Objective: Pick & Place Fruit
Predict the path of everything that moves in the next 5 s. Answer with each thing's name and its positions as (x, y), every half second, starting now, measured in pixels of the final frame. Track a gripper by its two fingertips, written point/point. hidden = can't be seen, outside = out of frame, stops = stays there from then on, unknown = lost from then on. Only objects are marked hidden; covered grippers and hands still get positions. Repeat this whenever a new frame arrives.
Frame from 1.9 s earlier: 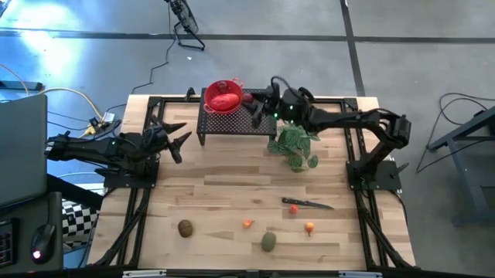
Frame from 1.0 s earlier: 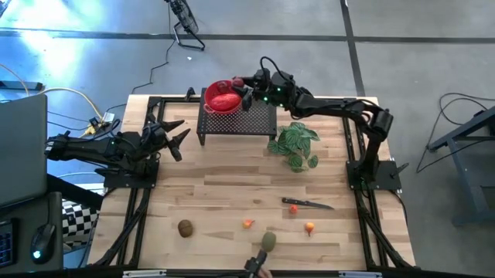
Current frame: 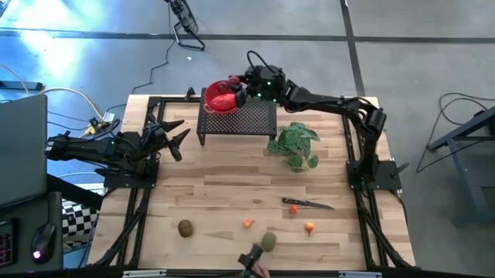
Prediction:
dark red plum: (234, 80) (233, 83) (232, 85) (231, 88) stops
robot's right gripper: (228, 84)/(235, 77) (224, 93)/(230, 86) (226, 90)/(232, 83) (226, 91)/(233, 84) (227, 93)/(233, 85) (225, 93)/(232, 83) (244, 98)/(250, 86) (266, 125)/(269, 117) (270, 143)/(270, 142) (284, 155)/(284, 155) (299, 174)/(299, 174)

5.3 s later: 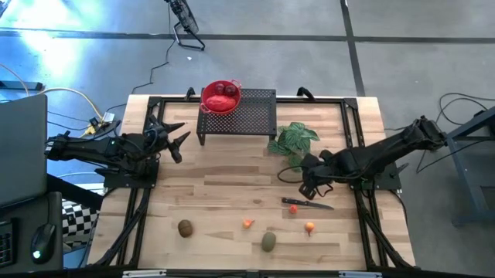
robot's right gripper: (305, 177)/(305, 177) (309, 182)/(309, 182) (312, 190)/(312, 190) (311, 191)/(313, 187) (308, 203)/(312, 192) (297, 210)/(300, 200) (294, 217)/(296, 206) (291, 215)/(294, 205) (290, 216)/(293, 206) (291, 213)/(292, 209) (291, 211)/(292, 210)

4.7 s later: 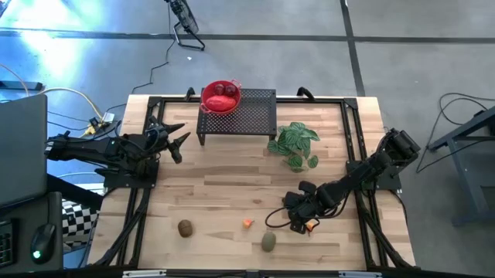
small red strawberry: hidden hidden hidden (274, 190) (258, 159) (248, 131) (238, 118) (227, 105) (231, 98) stops
robot's right gripper: (291, 212)/(292, 209) (292, 211)/(292, 211) (288, 207)/(289, 206) (273, 188)/(273, 188) (255, 154)/(255, 154) (252, 125)/(252, 125) (243, 117)/(243, 117) (229, 101)/(229, 101) (233, 93)/(233, 93) stops

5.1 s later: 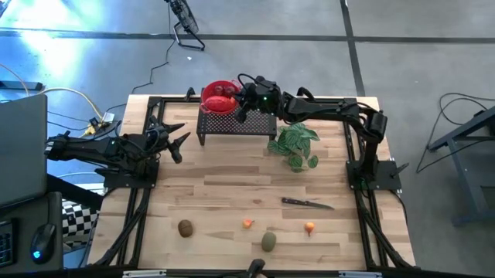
robot's right gripper: (232, 95)/(233, 93) (233, 90)/(236, 86) (245, 104)/(245, 104) (252, 133)/(252, 133) (250, 159)/(250, 159) (277, 185)/(277, 185) (302, 206)/(302, 206) (318, 221)/(318, 221) (311, 224)/(318, 220) (307, 228)/(318, 222) (305, 229)/(315, 223)

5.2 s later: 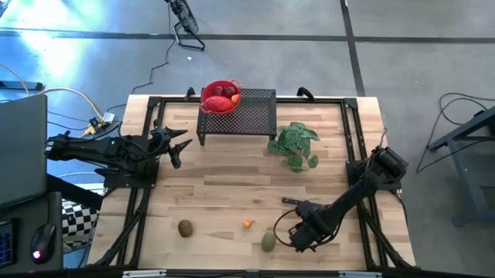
small orange pomegranate: hidden hidden hidden hidden hidden hidden (254, 156) (250, 137) (243, 104) (228, 90) (230, 93)
robot's right gripper: (305, 228)/(315, 223) (305, 227)/(313, 222) (306, 226)/(312, 223) (306, 226)/(312, 223) (306, 224)/(312, 220) (293, 206)/(298, 202) (263, 172)/(267, 168) (240, 130)/(243, 126) (238, 104)/(241, 101) (224, 90)/(228, 86) (226, 93)/(229, 89)

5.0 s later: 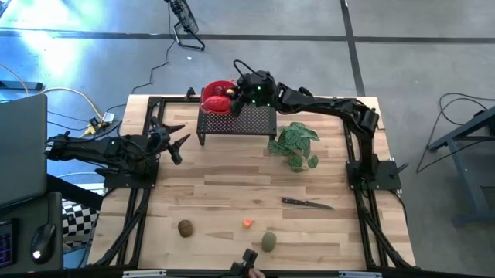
robot's left gripper: (185, 126)/(190, 134) (186, 125)/(191, 133) (186, 125)/(191, 133) (186, 125)/(191, 133) (186, 125)/(191, 134) (188, 129)/(192, 137) (190, 133)/(194, 142) stops
robot's right gripper: (226, 93)/(229, 89) (226, 93)/(230, 88) (230, 89)/(234, 83) (240, 104)/(243, 97) (240, 122)/(241, 121) (234, 130)/(234, 130) (242, 165)/(242, 165) (252, 193)/(252, 193) (242, 203)/(242, 203) (239, 211)/(239, 211) (237, 213)/(237, 213)

